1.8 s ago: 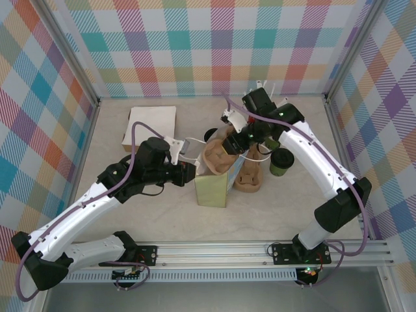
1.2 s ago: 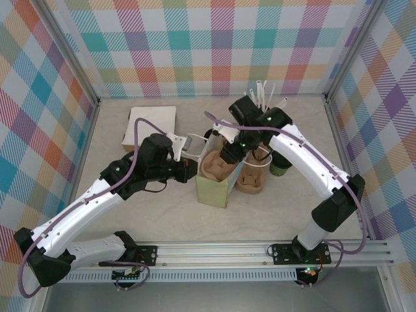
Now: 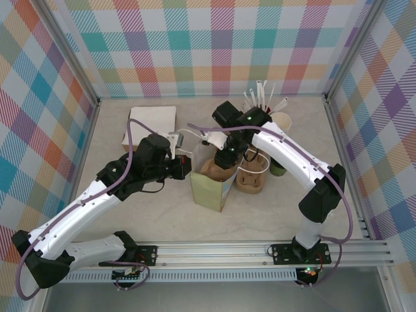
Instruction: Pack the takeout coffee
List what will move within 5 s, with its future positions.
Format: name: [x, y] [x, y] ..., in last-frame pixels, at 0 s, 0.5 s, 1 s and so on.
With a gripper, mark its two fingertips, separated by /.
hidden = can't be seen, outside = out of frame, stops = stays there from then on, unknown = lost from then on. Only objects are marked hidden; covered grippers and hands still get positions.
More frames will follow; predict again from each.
printed paper bag: [214, 170] [215, 171] [214, 172] [214, 172] [211, 170] [208, 168] [201, 163] [198, 161] [195, 160] stops
brown pulp cup carrier: [222, 166] [220, 171] [218, 177] [216, 179] [212, 177] [208, 174] [200, 171] [196, 170] stops
robot's left gripper: [191, 163]/[191, 163] [191, 163]/[191, 163] [191, 163]/[191, 163] [190, 163]/[190, 163] [189, 163]/[189, 163] [188, 162]/[188, 162] [185, 161]/[185, 161] [179, 163]/[179, 163] [173, 163]/[176, 162] [163, 164]/[177, 163] [152, 154]/[170, 153]
robot's right gripper: [220, 165]/[223, 159] [220, 170]/[223, 165] [220, 175]/[223, 169] [218, 176]/[221, 171] [221, 177]/[224, 171] [216, 174]/[222, 162] [204, 157]/[214, 141] [215, 134]/[233, 114] [251, 138]/[276, 130] [258, 164]/[283, 160] [257, 164]/[282, 161]

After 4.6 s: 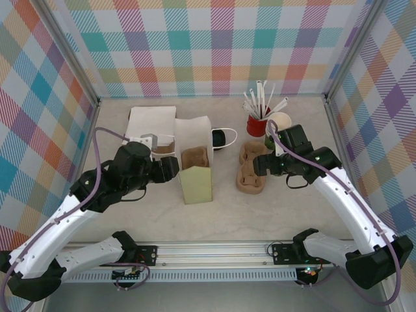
printed paper bag: [194, 160] [194, 160] [194, 160] [194, 160] [195, 160] [194, 159] [196, 162] [197, 168] stops
brown pulp cup carrier: [196, 170] [196, 170] [196, 170] [196, 170] [196, 169] [191, 163] [193, 167] [199, 179] stops
robot's left gripper: [160, 164]/[176, 163] [151, 149]/[170, 149] [158, 111]/[178, 119] [185, 110]/[197, 122] [191, 119]/[194, 122] [180, 120]/[180, 120] [179, 134]/[179, 134] [167, 136]/[180, 136] [142, 135]/[162, 136] [134, 157]/[155, 154] [135, 158]/[156, 155]
robot's right gripper: [258, 165]/[283, 161] [257, 165]/[282, 161] [257, 167]/[282, 164] [258, 168]/[282, 164] [258, 168]/[282, 164] [263, 166]/[288, 164] [264, 166]/[289, 164] [267, 167]/[291, 166] [272, 164]/[296, 165] [272, 164]/[296, 165] [270, 160]/[294, 162]

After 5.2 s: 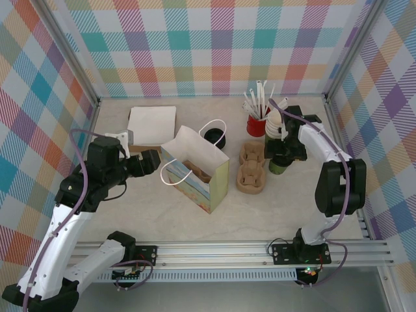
green coffee cup with black lid: [280, 161] [281, 160] [284, 162] [281, 159] [262, 147] [227, 142] [204, 148] [198, 155] [203, 159] [209, 159] [202, 164]
robot's left gripper: [135, 158]/[156, 155] [136, 158]/[157, 155] [137, 158]/[157, 155] [148, 150]/[167, 146] [160, 142]/[178, 140] [163, 145]/[178, 144] [166, 149]/[180, 147] [166, 151]/[179, 149] [165, 153]/[178, 151] stops
robot's right gripper: [270, 158]/[293, 159] [270, 157]/[291, 157] [273, 157]/[295, 157] [276, 159]/[299, 159] [254, 144]/[278, 139] [217, 143]/[240, 133] [193, 148]/[215, 138] [186, 157]/[207, 148] [191, 159]/[213, 150] [197, 160]/[218, 150] [188, 169]/[208, 155]

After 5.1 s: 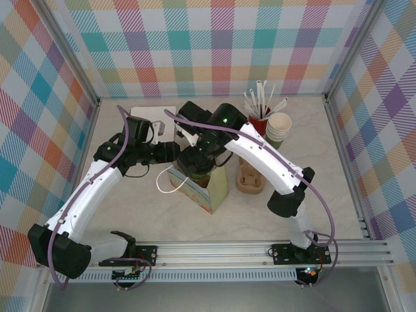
green coffee cup with black lid: [201, 164] [200, 162] [203, 164] [205, 167] [206, 169] [206, 170] [207, 171] [207, 172] [208, 172] stops
robot's right gripper: [188, 167]/[208, 154] [187, 165]/[207, 151] [191, 170]/[211, 159] [197, 170]/[216, 157] [198, 174]/[214, 159] [199, 178]/[215, 162] [201, 180]/[216, 164] [202, 181]/[217, 166] [202, 180]/[217, 165] [203, 182]/[218, 167] [205, 185]/[219, 171]

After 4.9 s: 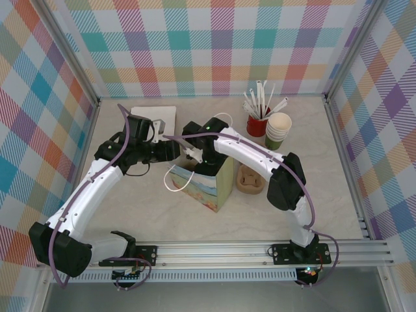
robot's right gripper: [204, 185]/[218, 170] [205, 186]/[219, 172] [205, 186]/[219, 171] [205, 185]/[219, 171] [205, 185]/[219, 171] [206, 186]/[219, 172] [206, 187]/[219, 173] [206, 187]/[219, 173] [205, 186]/[219, 172] [200, 177]/[216, 163] [197, 170]/[215, 156]

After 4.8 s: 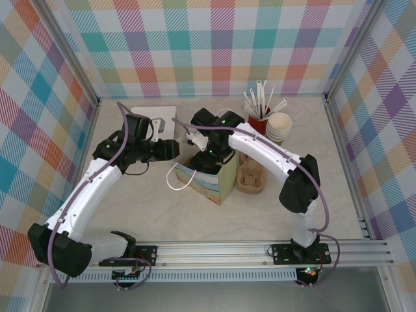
robot's left gripper: [165, 150]/[177, 149] [165, 148]/[177, 147] [164, 148]/[178, 147] [164, 147]/[179, 146] [163, 144]/[180, 143] [152, 135]/[173, 133] [136, 139]/[158, 137] [134, 144]/[156, 142] stops
robot's right gripper: [198, 173]/[215, 159] [196, 165]/[215, 150] [197, 159]/[215, 144] [197, 155]/[216, 140] [199, 146]/[219, 132] [226, 114]/[249, 107] [261, 109]/[281, 109] [262, 113]/[276, 113] [262, 115]/[272, 115] [264, 116]/[269, 116] [267, 112]/[268, 112]

